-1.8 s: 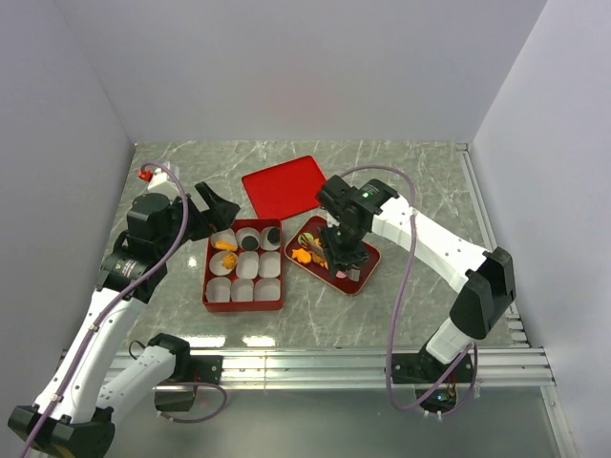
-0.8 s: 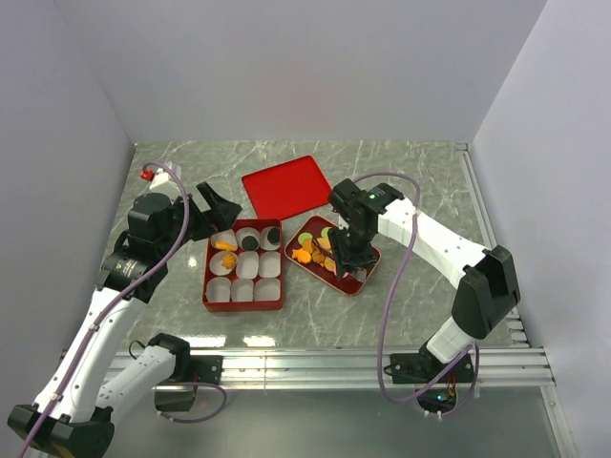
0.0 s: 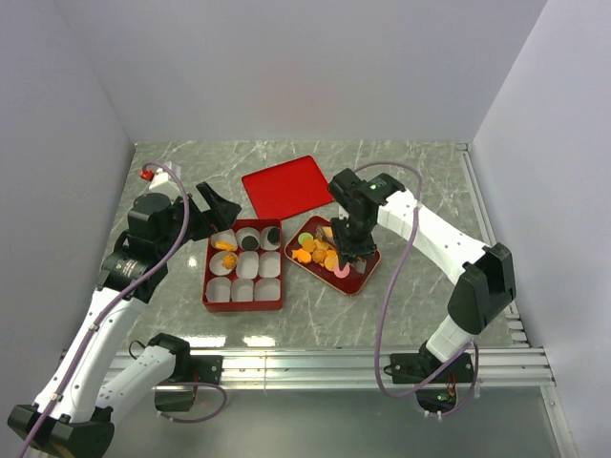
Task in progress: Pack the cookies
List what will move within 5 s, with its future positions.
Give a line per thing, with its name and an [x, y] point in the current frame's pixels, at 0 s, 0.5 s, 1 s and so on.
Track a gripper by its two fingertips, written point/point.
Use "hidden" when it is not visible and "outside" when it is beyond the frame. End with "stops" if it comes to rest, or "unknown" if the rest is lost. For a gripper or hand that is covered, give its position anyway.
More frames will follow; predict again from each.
metal tongs: [341, 251] [335, 236] [299, 264] [275, 273] [268, 271] [264, 266] [264, 265] [269, 252] [325, 235] [338, 245] [333, 250]
round orange cookie: [327, 232] [320, 216] [275, 246] [255, 260] [248, 259] [245, 255] [247, 264] stops
robot's right gripper: [342, 268]/[354, 266] [335, 256]/[347, 255] [306, 286]/[317, 283] [286, 296]/[296, 291] [278, 293]/[289, 288] [273, 288]/[284, 283] [273, 287]/[288, 281] [276, 273]/[291, 267] [326, 255]/[343, 251] [340, 267]/[355, 264] [328, 269]/[341, 267]

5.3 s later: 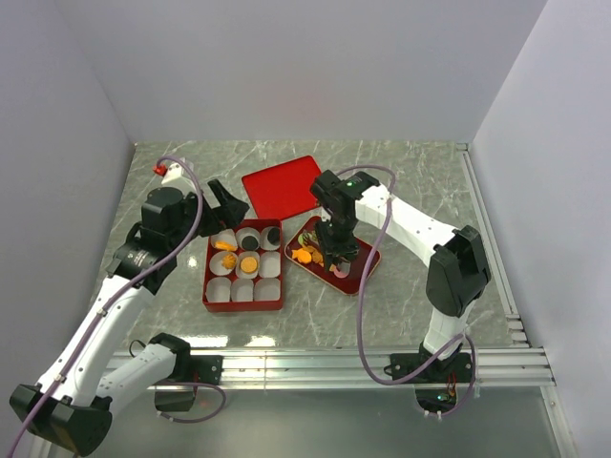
metal tongs: [328, 253] [329, 252] [318, 227] [296, 248] [289, 264] [287, 269] [298, 261] [316, 247] [331, 244] [341, 251] [339, 246]
orange flower-shaped cookie: [309, 246] [310, 248] [297, 216] [270, 241] [267, 258] [267, 260] [268, 261] [271, 263] stops
robot's left gripper: [218, 213]/[247, 205] [219, 213]/[247, 205] [221, 214]/[250, 206] [206, 207]/[235, 195] [206, 203]/[235, 191] [209, 203]/[237, 193] [210, 205]/[238, 194] stops
robot's right gripper: [327, 271]/[337, 270] [330, 270]/[337, 269] [320, 246]/[326, 245] [294, 272]/[300, 269] [297, 287]/[303, 284] [293, 289]/[302, 285] [293, 287]/[305, 281] [302, 261]/[315, 256] [346, 267]/[359, 265] [342, 270]/[354, 267] [339, 264]/[353, 261]

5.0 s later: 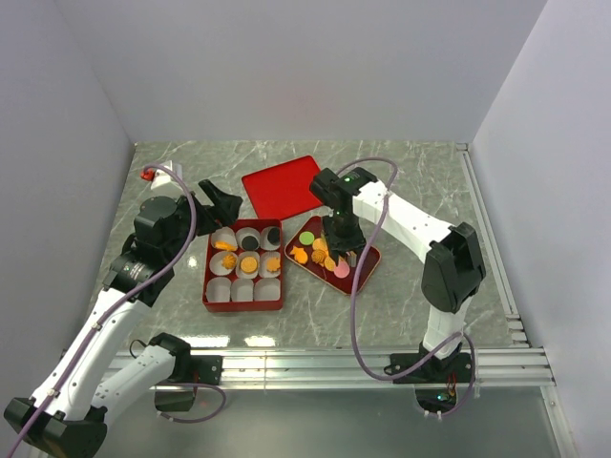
metal tongs: [339, 246] [341, 248] [337, 243] [348, 247] [359, 254] [365, 261] [365, 262] [361, 252] [357, 241] [313, 243] [278, 258]
round pink cookie: hidden [349, 250] hidden hidden [349, 250] [350, 250] [349, 245] [345, 234] [341, 222] [291, 224] [249, 244]
robot's right gripper: [339, 264]/[353, 261] [341, 265]/[355, 263] [339, 261]/[353, 259] [348, 267]/[363, 266] [361, 272]/[376, 272] [368, 290]/[383, 289] [364, 286]/[379, 286] [362, 283]/[375, 282] [357, 263]/[369, 262] [312, 247]/[324, 246] [281, 281]/[292, 277]

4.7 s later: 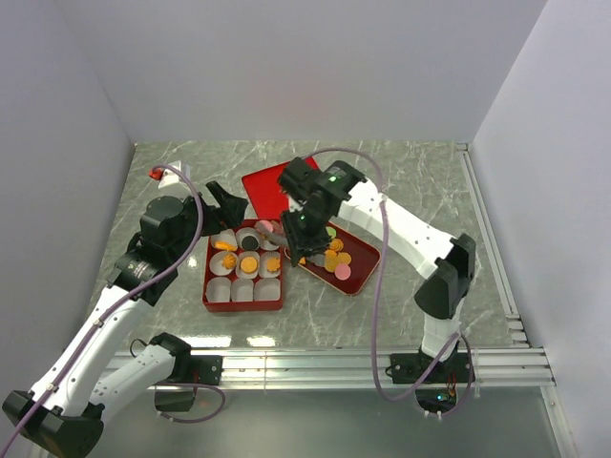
metal tongs: [290, 245] [270, 266] [259, 281] [254, 285] [249, 293] [249, 293] [260, 283] [298, 254] [341, 261] [346, 270] [348, 277]
round pink cookie: [264, 227] [239, 256] [228, 275] [224, 279] [220, 287] [220, 291] stops
robot's left gripper: [215, 207]/[245, 200] [215, 208]/[245, 201] [215, 211]/[245, 204] [198, 218]/[230, 208] [169, 213]/[202, 198] [171, 214]/[204, 199] [173, 214]/[206, 200] [173, 211]/[207, 198] [185, 210]/[218, 198] [192, 210]/[224, 200] [193, 210]/[225, 201]
robot's right gripper: [295, 264]/[306, 262] [278, 287]/[288, 283] [269, 301]/[279, 295] [263, 304]/[273, 298] [260, 313]/[270, 307] [259, 314]/[273, 306] [260, 305]/[274, 297] [299, 272]/[314, 268] [347, 284]/[362, 282] [359, 298]/[375, 296] [354, 296]/[370, 293]

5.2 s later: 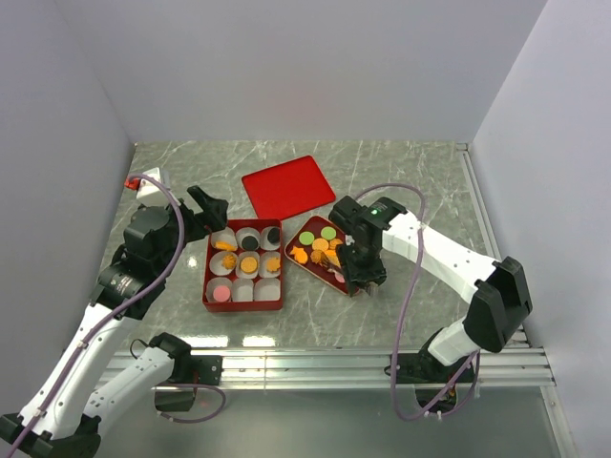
metal tongs: [347, 277] [346, 275] [347, 254] [311, 255] [283, 262] [271, 283] [270, 293] [269, 292] [264, 288] [262, 281] [293, 269]
round orange dotted cookie: [332, 258] [332, 258] [333, 238] [295, 238] [263, 246] [250, 271] [249, 281] [248, 281] stops
robot's left gripper: [193, 210]/[225, 201] [193, 211]/[225, 201] [195, 210]/[227, 201] [195, 210]/[227, 201] [182, 210]/[215, 198] [177, 211]/[211, 198] [181, 210]/[214, 198] stops
robot's right gripper: [352, 294]/[368, 291] [353, 293]/[366, 291] [351, 274]/[363, 272] [328, 259]/[340, 257] [285, 287]/[296, 281] [282, 303]/[292, 296] [281, 310]/[291, 303] [281, 310]/[291, 302] [276, 306]/[288, 296] [272, 300]/[286, 290] [298, 284]/[312, 276]

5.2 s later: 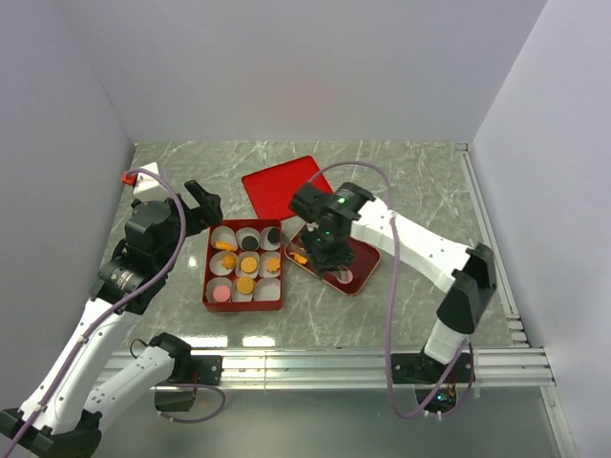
metal tongs: [318, 262] [335, 269] [332, 270] [333, 271] [341, 271] [354, 280] [359, 288] [359, 290] [360, 293] [355, 273] [344, 240]
round pink cookie: [344, 276] [344, 276] [344, 276] [344, 276] [344, 276] [344, 275] [345, 275] [344, 275] [344, 274] [342, 256] [326, 221]
robot's left gripper: [183, 206]/[217, 195] [183, 205]/[217, 194] [181, 207]/[214, 196] [180, 208]/[214, 197] [182, 210]/[215, 199] [184, 210]/[218, 200] [188, 210]/[221, 200] [190, 214]/[222, 204] stops
robot's right gripper: [321, 277]/[336, 271] [337, 285]/[352, 281] [336, 287]/[350, 282] [336, 290]/[350, 286] [345, 291]/[360, 287] [361, 305]/[377, 302] [361, 309]/[377, 306] [362, 309]/[378, 306] [364, 312]/[377, 309] [359, 296]/[370, 293] [339, 262]/[351, 260]

